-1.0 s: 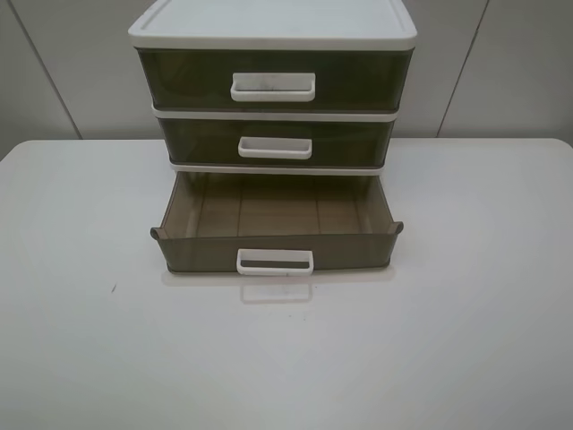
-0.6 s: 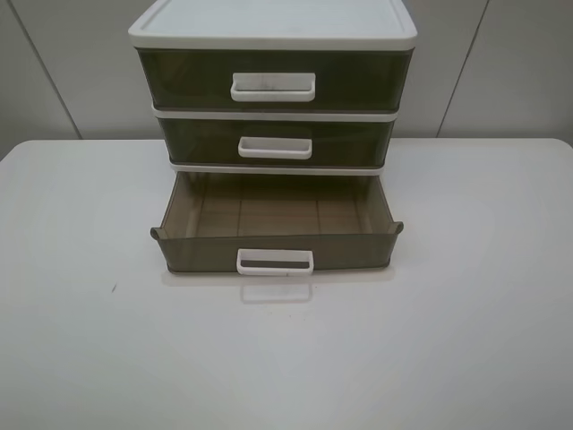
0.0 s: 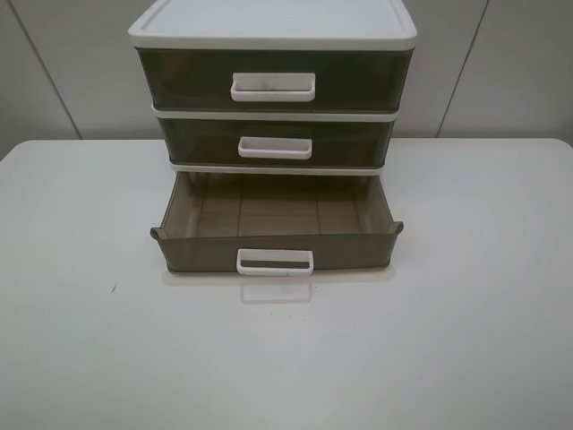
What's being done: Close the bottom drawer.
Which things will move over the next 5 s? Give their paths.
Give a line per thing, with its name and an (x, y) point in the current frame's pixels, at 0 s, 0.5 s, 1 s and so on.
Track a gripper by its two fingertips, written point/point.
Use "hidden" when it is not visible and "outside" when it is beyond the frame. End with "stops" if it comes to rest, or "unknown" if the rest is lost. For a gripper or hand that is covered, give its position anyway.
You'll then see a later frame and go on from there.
translucent olive drawer with white handle: (277, 221) (277, 221) (277, 221) (277, 221) (277, 221) (277, 221) (277, 221) (277, 219) (277, 212) (277, 204) (277, 197)
black robot gripper: outside outside (563, 186)/(567, 161) (361, 225)/(357, 202) (245, 284)/(241, 265) (265, 268)/(268, 257) (268, 260)/(272, 253) (271, 254)/(276, 249) (276, 241)/(282, 237) (272, 226)/(278, 223) (273, 215)/(279, 213)

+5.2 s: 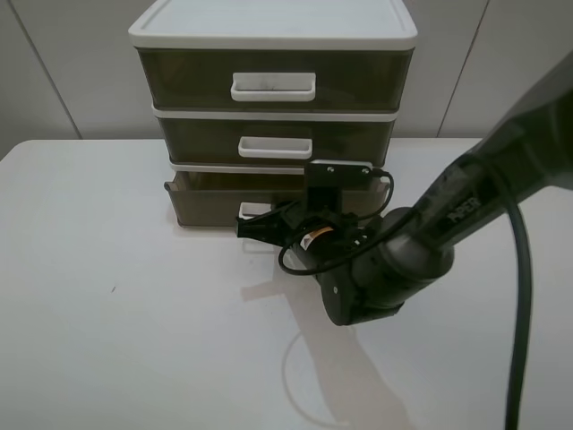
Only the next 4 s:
black robot gripper: (275, 210)/(280, 208) (270, 201)/(276, 200) (266, 198)/(271, 196) (283, 219)/(286, 210) (373, 205)/(377, 189) (442, 189)/(446, 169) outside outside outside

